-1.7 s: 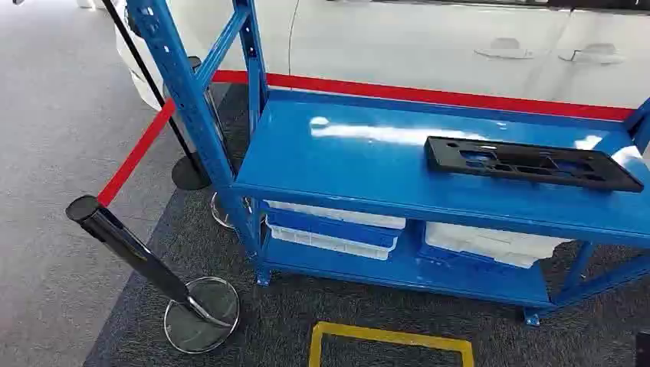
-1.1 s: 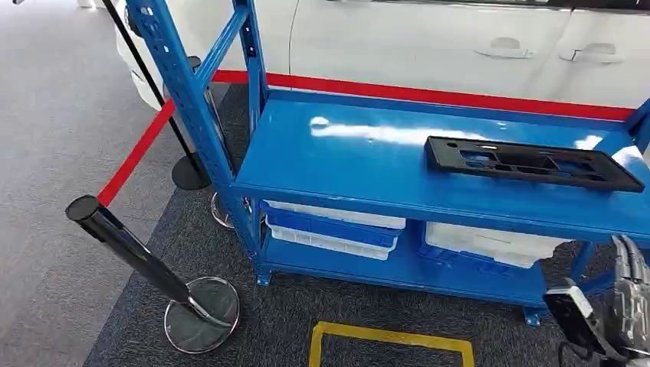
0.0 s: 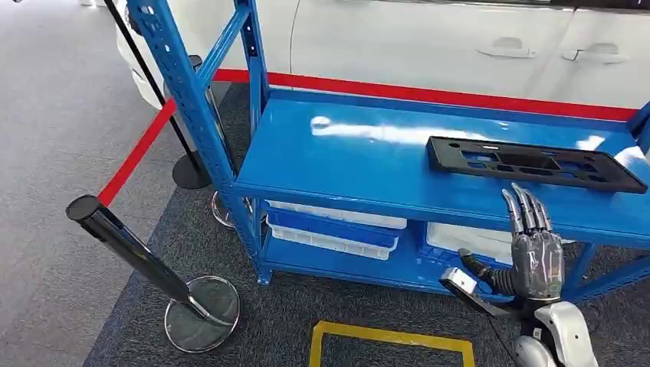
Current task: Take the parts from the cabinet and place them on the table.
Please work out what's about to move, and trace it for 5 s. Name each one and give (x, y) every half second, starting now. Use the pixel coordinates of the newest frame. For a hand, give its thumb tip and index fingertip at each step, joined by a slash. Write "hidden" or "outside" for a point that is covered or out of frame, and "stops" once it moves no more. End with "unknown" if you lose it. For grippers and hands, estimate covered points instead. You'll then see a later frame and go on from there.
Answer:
black plastic license plate holder: (532, 164) (532, 164) (533, 165) (536, 169) (539, 173) (544, 181) (549, 189) (557, 202) (567, 215) (570, 224) (579, 231)
right robot hand: (462, 253)/(504, 190) (475, 246)/(516, 185) (485, 239)/(526, 181) (487, 238)/(524, 178) (490, 236)/(522, 175) (492, 235)/(524, 175) (495, 234)/(526, 175) (500, 238)/(531, 181) (510, 246)/(540, 189) (529, 252)/(558, 195) (552, 263)/(568, 223)

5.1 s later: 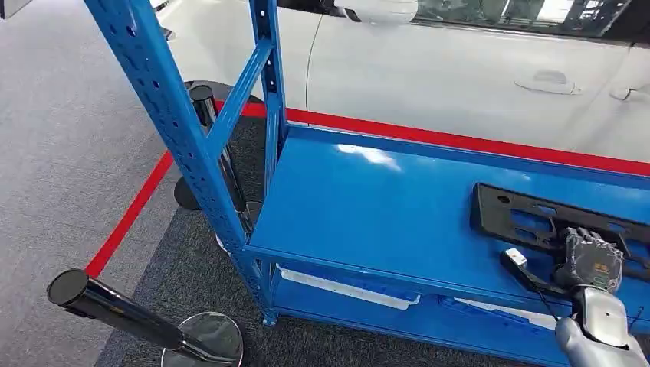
black plastic license plate holder: (581, 232) (575, 240) (573, 249) (548, 227) (527, 203) (525, 203) (533, 203) (529, 199) stops
right robot hand: (557, 266)/(570, 230) (555, 267)/(566, 233) (557, 285)/(564, 246) (556, 272)/(554, 232) (532, 253)/(529, 208) (535, 254)/(531, 209) (539, 254)/(538, 209) (535, 251)/(534, 205) stops

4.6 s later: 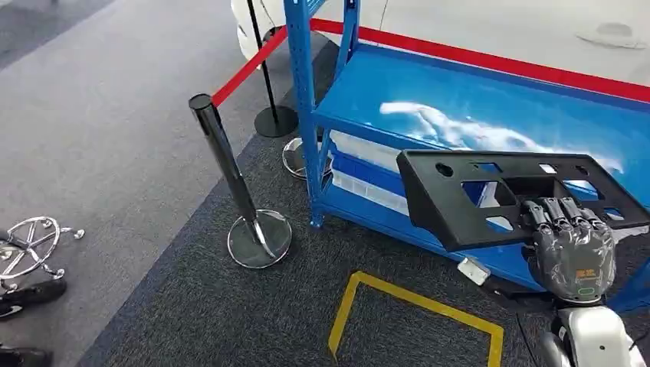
black plastic license plate holder: (526, 198) (528, 197) (531, 196) (533, 196) (533, 196) (533, 197) (534, 198) (534, 201) (534, 201) (543, 204) (565, 219)
right robot hand: (530, 248)/(529, 204) (532, 249)/(532, 205) (535, 250)/(535, 207) (537, 251)/(538, 208) (537, 251)/(538, 208) (538, 252)/(538, 209) (538, 253)/(541, 209) (537, 256)/(540, 213) (537, 259)/(540, 214) (546, 264)/(550, 219) (574, 279)/(579, 233)

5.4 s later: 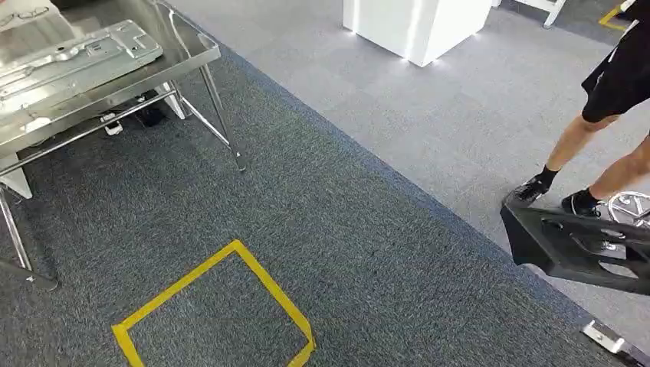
black plastic license plate holder: (612, 251) (594, 218) (567, 172) (543, 130) (538, 106) (550, 110) (562, 115) (573, 123) (578, 128) (583, 127) (565, 104)
right robot hand: (640, 307)/(644, 256) (638, 262)/(628, 218) (589, 207)/(578, 169) (548, 159)/(537, 124) (543, 137)/(530, 100) (555, 141)/(544, 106) (567, 147)/(558, 113) (578, 156)/(570, 122) (584, 160)/(574, 127) (589, 160)/(580, 126) (568, 136)/(560, 102)

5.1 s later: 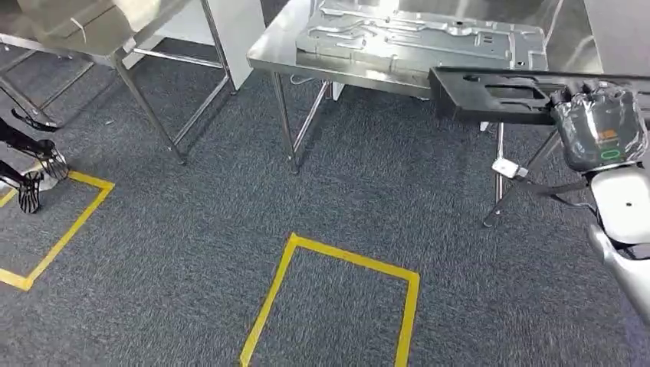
black plastic license plate holder: (561, 98) (554, 88) (564, 97) (575, 105) (587, 117) (594, 130) (586, 139) (565, 152) (552, 161) (550, 165) (549, 170)
right robot hand: (563, 131)/(555, 96) (561, 122)/(554, 86) (573, 130)/(567, 95) (586, 138)/(580, 104) (598, 149)/(593, 116) (608, 162)/(602, 130) (597, 170)/(592, 138) (562, 178)/(558, 148) (540, 185)/(537, 154) (536, 188)/(533, 157) (534, 191)/(531, 160)

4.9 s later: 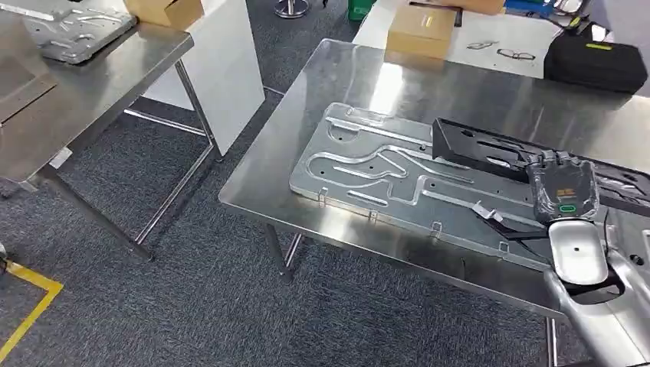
black plastic license plate holder: (548, 167) (550, 179) (543, 200) (542, 200) (538, 197) (531, 179) (527, 162) (501, 143) (489, 128) (482, 110) (476, 87)
right robot hand: (534, 190)/(531, 158) (535, 198)/(532, 167) (503, 213)/(522, 150) (469, 226)/(501, 161) (437, 248)/(477, 182) (409, 307)/(441, 244) (387, 365)/(413, 308) outside outside outside outside

